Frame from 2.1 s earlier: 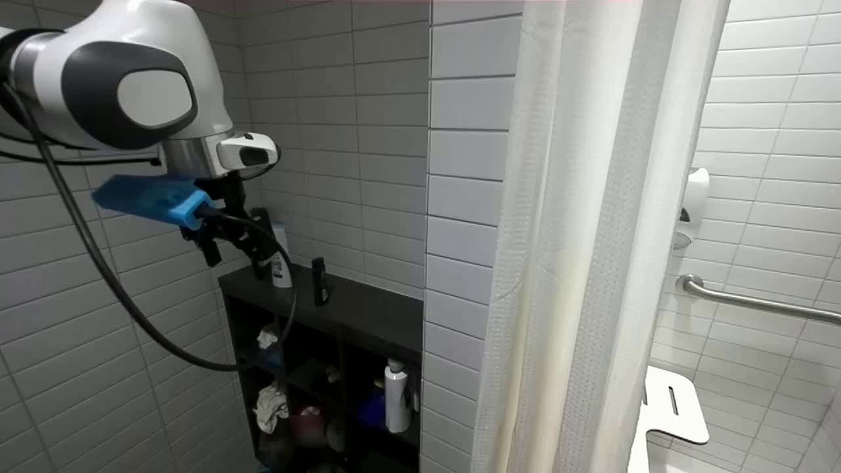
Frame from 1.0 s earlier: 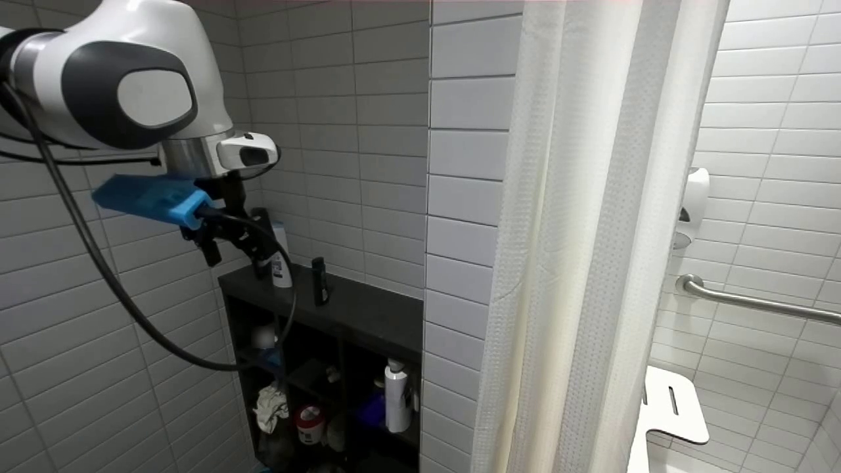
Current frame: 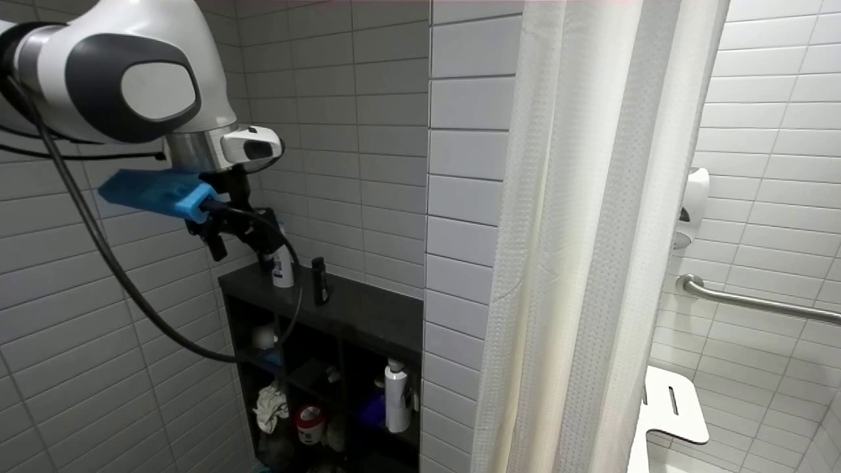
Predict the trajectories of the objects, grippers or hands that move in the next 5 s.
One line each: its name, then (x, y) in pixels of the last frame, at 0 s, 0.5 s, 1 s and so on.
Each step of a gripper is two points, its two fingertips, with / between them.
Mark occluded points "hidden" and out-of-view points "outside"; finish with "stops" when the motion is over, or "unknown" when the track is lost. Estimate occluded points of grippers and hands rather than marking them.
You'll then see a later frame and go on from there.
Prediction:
gripper: (271, 274)/(226, 263) (296, 250)/(251, 243) (320, 252)/(274, 248) (337, 261)/(289, 259) (325, 245)/(278, 240) (312, 232)/(268, 227) (336, 258)/(294, 251) (348, 267)/(305, 261) (347, 267)/(304, 261) (347, 248)/(306, 244) (348, 243)/(309, 240)

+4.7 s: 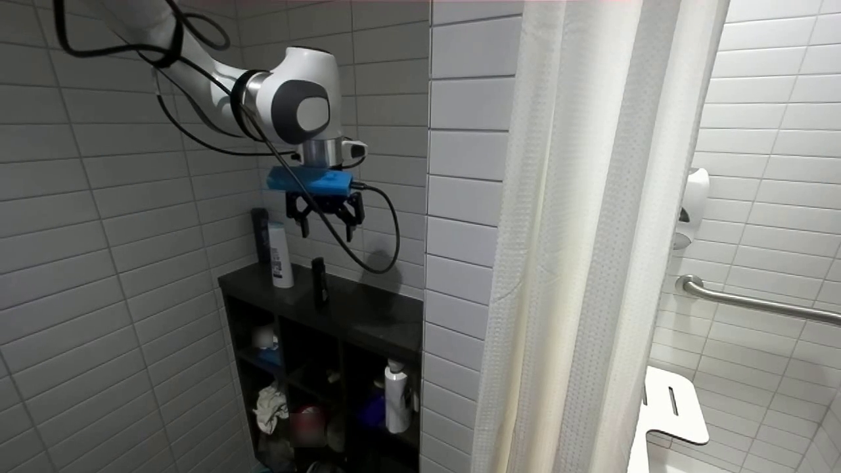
gripper: (349, 242)/(309, 239) (347, 244)/(308, 242) (342, 245)/(302, 244) (334, 239)/(295, 239) (331, 238)/(291, 238) (331, 242)/(291, 242) (332, 236)/(293, 236) (329, 234)/(292, 234) stops

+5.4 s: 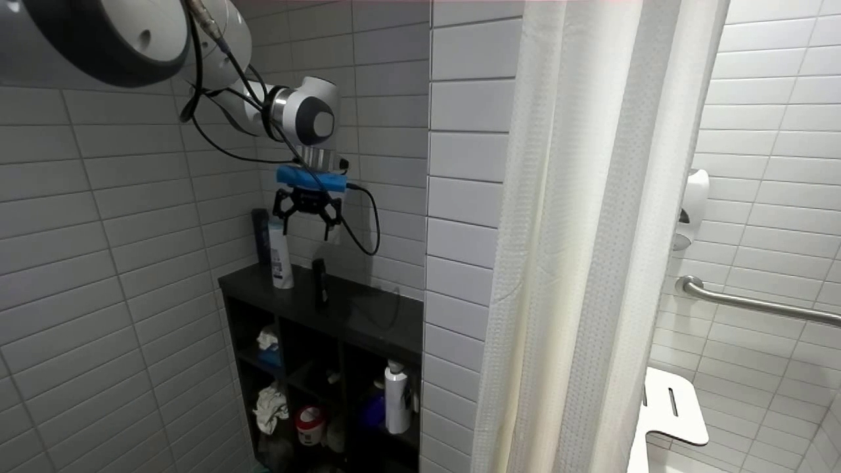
gripper: (324, 241)/(287, 237) (330, 245)/(295, 237) (338, 255)/(305, 247) (348, 261)/(315, 255) (346, 262)/(313, 255) (338, 252)/(304, 248) (336, 256)/(302, 253) (341, 260)/(307, 258) (339, 260)/(305, 258) (343, 247)/(309, 248) (344, 249)/(311, 251)

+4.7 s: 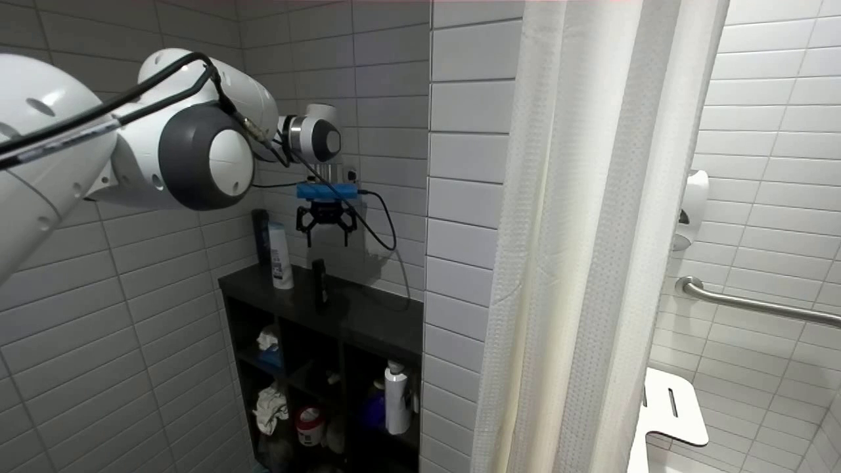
gripper: (345, 246)/(311, 247) (343, 251)/(310, 254) (342, 256)/(310, 259) (329, 250)/(297, 251) (324, 249)/(292, 248) (324, 249)/(292, 248) (322, 248)/(290, 247) (314, 244)/(283, 240) (307, 241)/(276, 237) (305, 240)/(274, 236) (306, 231)/(274, 232)

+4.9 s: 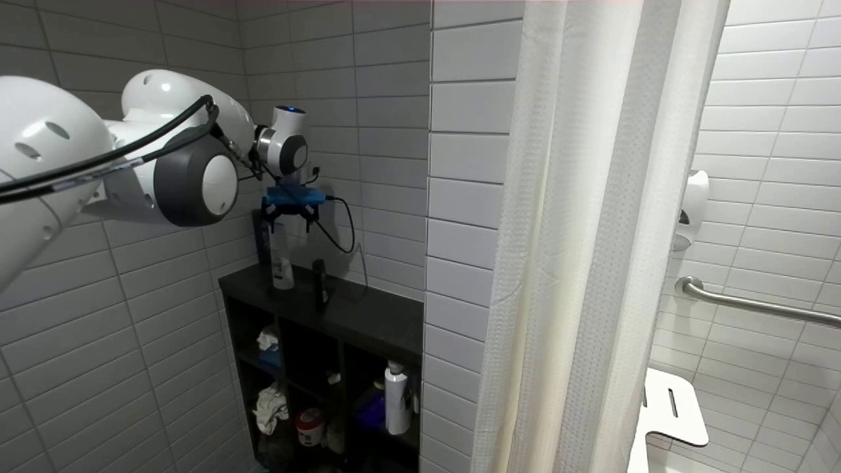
gripper: (306, 232)/(274, 233) (302, 225)/(273, 232) (302, 226)/(280, 239) (299, 224)/(286, 239) (293, 219)/(284, 235) (284, 214)/(276, 231) (279, 218)/(272, 234) (281, 225)/(273, 240) (281, 224)/(275, 239) stops

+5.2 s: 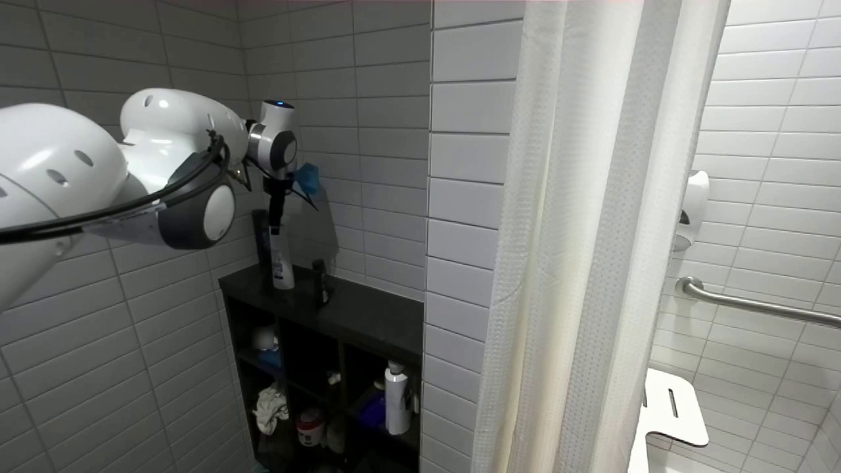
gripper: (278, 218)/(276, 235) (279, 224)/(276, 240) (274, 224)/(272, 235) (264, 226)/(264, 228) (264, 227)/(264, 227) (271, 226)/(270, 226) (280, 222)/(277, 231) (299, 221)/(294, 239) (299, 223)/(295, 240) (292, 222)/(290, 239) (290, 220)/(290, 237)

